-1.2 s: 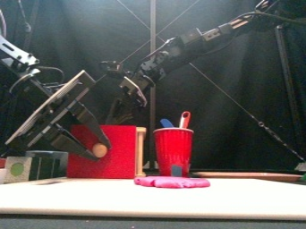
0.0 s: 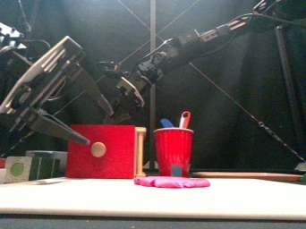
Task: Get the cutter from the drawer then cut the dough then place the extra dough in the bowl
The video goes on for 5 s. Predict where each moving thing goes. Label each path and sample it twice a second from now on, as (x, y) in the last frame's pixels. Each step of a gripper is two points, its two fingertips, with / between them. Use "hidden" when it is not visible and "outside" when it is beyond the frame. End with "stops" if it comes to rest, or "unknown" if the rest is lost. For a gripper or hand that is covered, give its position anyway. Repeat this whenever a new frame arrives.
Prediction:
robot's left gripper: (77, 136)/(103, 105) (107, 50)/(105, 11) (83, 50)/(76, 27) (81, 69)/(77, 53) (78, 73)/(73, 59) (74, 76)/(69, 62) (67, 84)/(61, 70) (64, 90)/(57, 77) (63, 91)/(57, 78) (63, 92)/(57, 79) (61, 94)/(55, 82)
robot's right gripper: (110, 130)/(110, 130) (106, 128)/(107, 128) (106, 114)/(106, 115) (107, 92)/(107, 93) (112, 94)/(116, 105) (103, 105)/(107, 112) (103, 111)/(107, 118) (102, 116)/(108, 124) (108, 129)/(113, 134) (107, 133)/(112, 137) (108, 131)/(111, 134)

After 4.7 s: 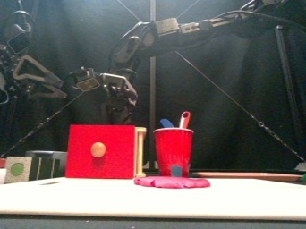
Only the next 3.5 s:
round metal cutter with handle: hidden hidden hidden (115, 114) (143, 101) (177, 97) (243, 127) (264, 149)
robot's left gripper: (62, 93)/(56, 80) (61, 96)/(55, 83) (60, 97)/(54, 85) (59, 99)/(54, 86) (59, 99)/(55, 87) (60, 99)/(57, 87) (70, 88)/(69, 77) (71, 89)/(72, 79)
robot's right gripper: (109, 133)/(112, 137) (105, 124)/(108, 128) (103, 105)/(106, 110) (104, 89)/(108, 94) (120, 66)/(123, 73) (173, 72)/(176, 80) (234, 96)/(235, 104) (256, 113)/(253, 120)

